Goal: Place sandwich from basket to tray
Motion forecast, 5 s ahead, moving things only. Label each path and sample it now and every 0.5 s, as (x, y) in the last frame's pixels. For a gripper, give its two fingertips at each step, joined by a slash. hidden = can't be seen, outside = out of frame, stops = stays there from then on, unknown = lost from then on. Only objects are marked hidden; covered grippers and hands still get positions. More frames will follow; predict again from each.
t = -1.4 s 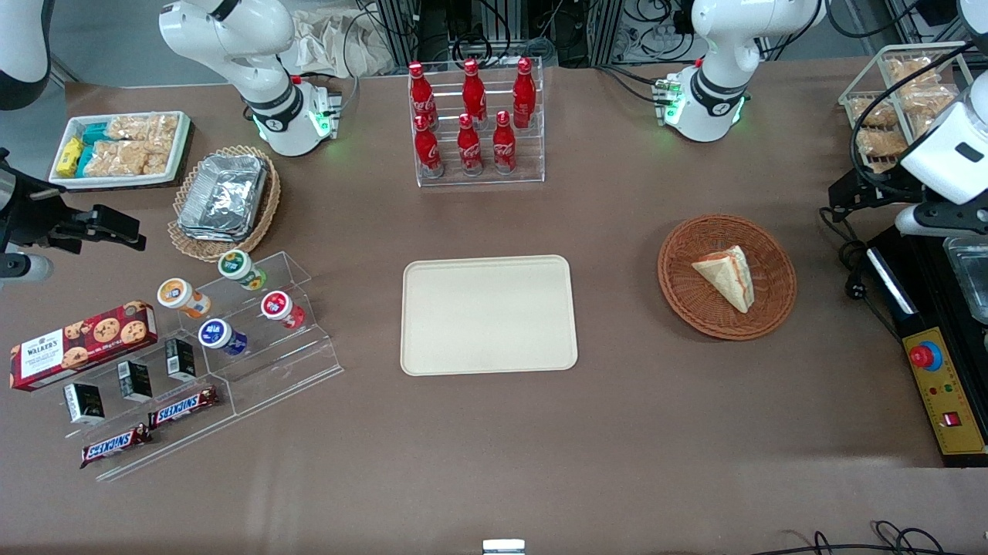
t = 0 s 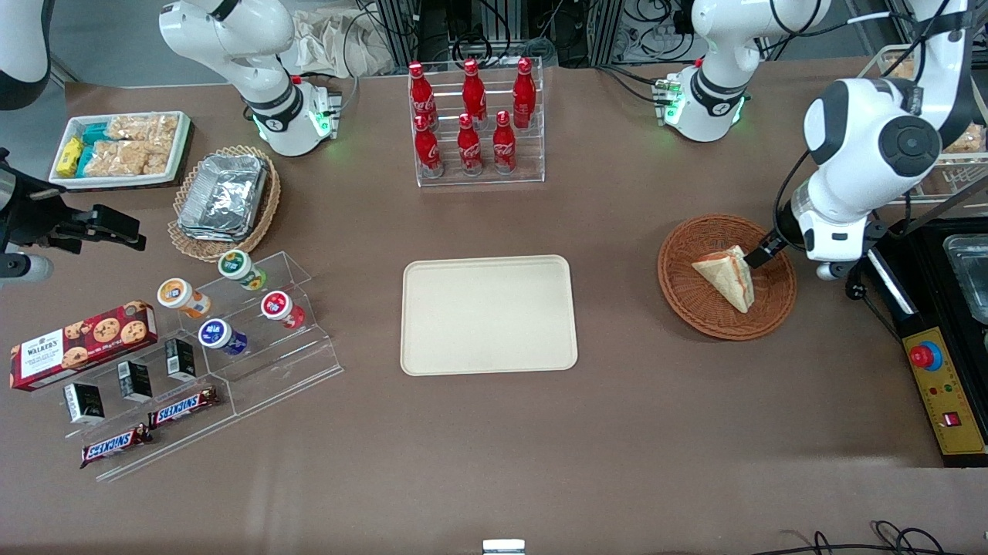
triangular sandwich: (727, 276) (727, 276) (727, 276) (727, 276) (731, 280) (759, 263) (741, 252) (684, 268) (622, 293) (560, 318) (552, 316)
gripper: (750, 262)/(780, 232) (736, 269)/(762, 240) (726, 274)/(750, 246) (719, 278)/(742, 253) (725, 277)/(734, 266) (748, 261)/(757, 254) (759, 227)/(773, 222) (616, 245)/(630, 244) (565, 300)/(576, 299) (553, 307)/(564, 305) (542, 307)/(561, 305)

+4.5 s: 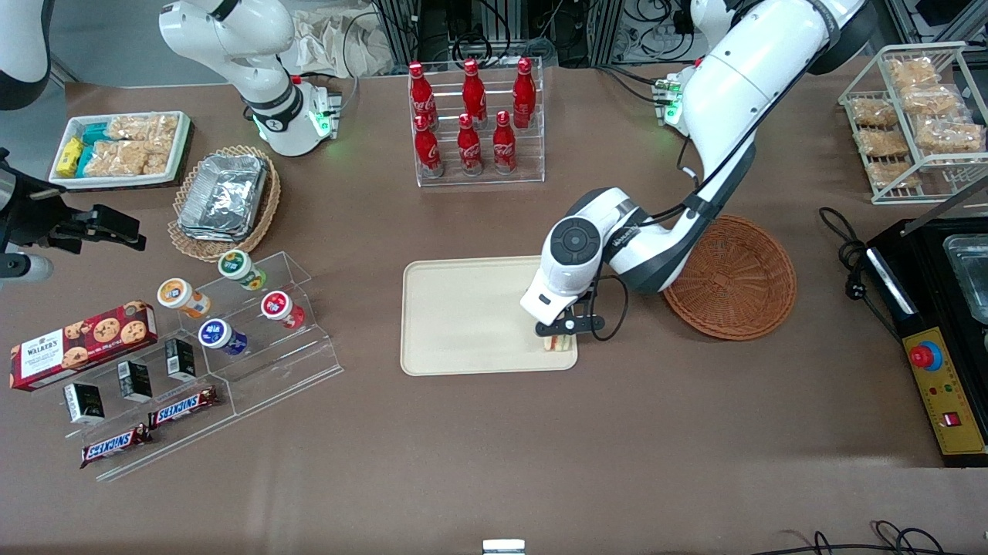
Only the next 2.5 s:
gripper: (552, 306)/(563, 305) (542, 307)/(562, 305) (532, 308)/(572, 304) (540, 312)/(583, 306) (627, 299)/(679, 282) (770, 270)/(831, 261)

